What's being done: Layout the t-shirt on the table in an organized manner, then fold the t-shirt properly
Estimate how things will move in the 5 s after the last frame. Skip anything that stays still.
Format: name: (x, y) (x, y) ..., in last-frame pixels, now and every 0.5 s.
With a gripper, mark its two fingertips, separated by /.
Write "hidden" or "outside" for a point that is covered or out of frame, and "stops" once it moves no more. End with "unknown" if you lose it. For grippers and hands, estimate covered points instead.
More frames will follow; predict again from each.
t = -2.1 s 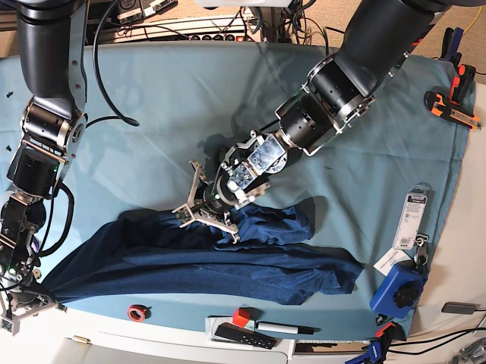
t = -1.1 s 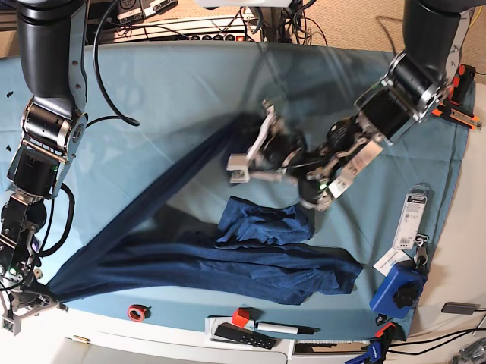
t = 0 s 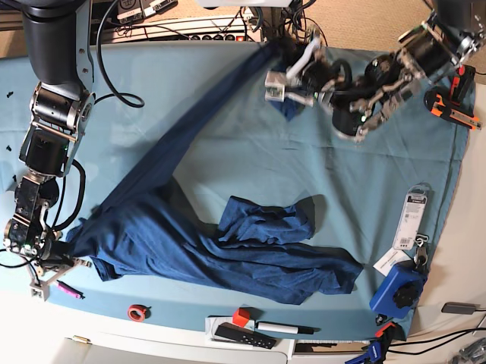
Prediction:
dark blue long-sleeved t-shirt: (193, 229) (193, 219) (186, 204) (177, 191) (174, 196) (179, 203) (179, 203) (179, 203) (179, 202) (178, 192) (179, 187)
robot's left gripper: (280, 46)/(280, 44) (296, 52)/(296, 50) (302, 52)/(302, 50) (302, 63)/(302, 62) (338, 154)/(338, 153) (339, 141)/(339, 140) (266, 146)/(259, 127) (241, 154)/(233, 136) (240, 129)/(239, 128) (310, 95)/(310, 93) (338, 93)/(336, 81)
robot's right gripper: (67, 261)/(66, 261) (66, 252)/(65, 252) (37, 175)/(36, 175) (28, 154)/(27, 154) stops

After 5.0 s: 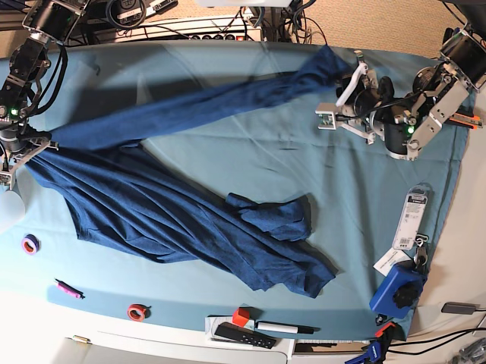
robot's left gripper: (338, 93)/(336, 81) (347, 174)/(341, 157) (317, 250)/(308, 233) (286, 298)/(274, 287) (278, 270)/(267, 260) (276, 274)/(275, 274) (322, 255)/(322, 255) (349, 264)/(337, 256) (290, 267)/(275, 255) (281, 276)/(282, 255) (270, 254)/(276, 240)

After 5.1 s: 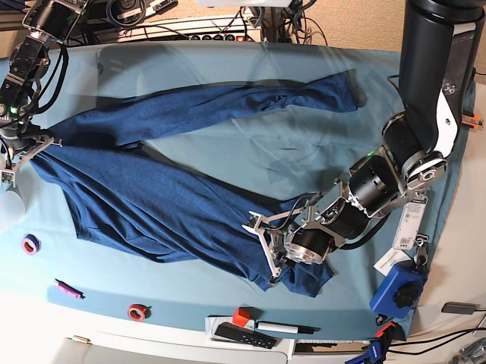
dark blue long-sleeved t-shirt: (185, 187) (184, 187) (191, 187) (209, 182) (213, 176) (213, 173) (213, 173) (213, 173) (213, 173) (214, 173) (219, 167)
robot's left gripper: (272, 251)/(276, 243) (280, 274)/(280, 272) (340, 253)/(340, 252) (347, 199)/(347, 198) (355, 160)/(355, 158) (379, 185)/(374, 169) (361, 183)/(361, 168) (357, 175)/(358, 158) (336, 170)/(337, 154) (355, 172)/(355, 171) (374, 149)/(374, 147)
robot's right gripper: (31, 149)/(30, 149) (32, 149)/(31, 149) (44, 152)/(42, 152) (57, 122)/(56, 121) (52, 110)/(51, 110) (52, 104)/(51, 104) (52, 104)/(51, 104) (52, 104)/(51, 104) (52, 104)/(51, 104) (51, 109)/(50, 109) (53, 101)/(52, 101)

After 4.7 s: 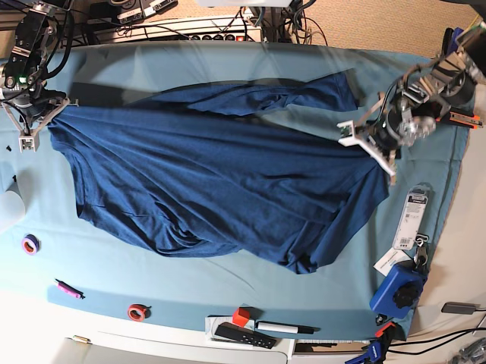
dark blue long-sleeved t-shirt: (216, 173) (222, 162) (222, 162) (214, 161) (214, 161) (214, 161) (214, 161) (214, 161) (214, 161) (213, 161) (210, 158)
robot's left gripper: (367, 157)/(367, 156) (376, 143)/(375, 141) (373, 132)/(372, 130) (375, 138)/(374, 127) (384, 146)/(380, 135) (352, 132)/(347, 118) (300, 115)/(289, 92) (279, 105)/(270, 81) (273, 102)/(266, 86) (258, 58)/(258, 57) (242, 19)/(242, 18)
robot's right gripper: (51, 114)/(50, 114) (55, 90)/(54, 90) (44, 110)/(43, 110) (43, 105)/(42, 105) stops

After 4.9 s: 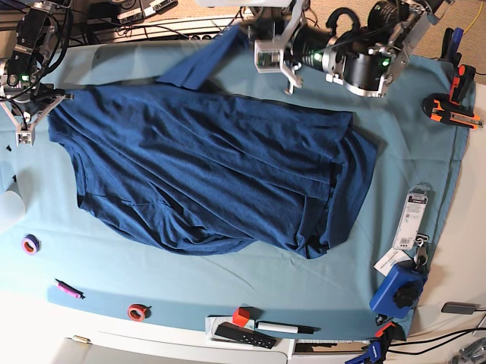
robot's left gripper: (244, 31)/(244, 30) (239, 0)/outside outside outside outside (241, 1)/(241, 0) (264, 72)/(264, 71) (288, 85)/(288, 84) (305, 94)/(305, 93) (313, 94)/(312, 93) (310, 88)/(310, 87)
robot's right gripper: (46, 106)/(39, 106) (46, 109)/(38, 108) (34, 118)/(27, 116) (60, 102)/(50, 99) (64, 123)/(63, 123) (61, 126)/(60, 126) (60, 126)/(59, 125) (59, 126)/(58, 126) (47, 121)/(46, 120) (39, 115)/(38, 115) (23, 111)/(23, 111)

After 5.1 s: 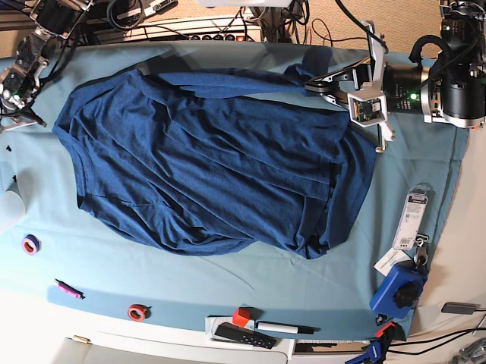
robot's right gripper: (21, 110)/(21, 110) (81, 132)/(73, 128) (79, 136)/(74, 132) (83, 119)/(76, 116) (76, 123)/(69, 121) (98, 104)/(83, 104) (89, 110)/(73, 109) (83, 119)/(66, 116) (71, 115)/(66, 114) (42, 116)/(42, 115) (42, 116)/(42, 116)

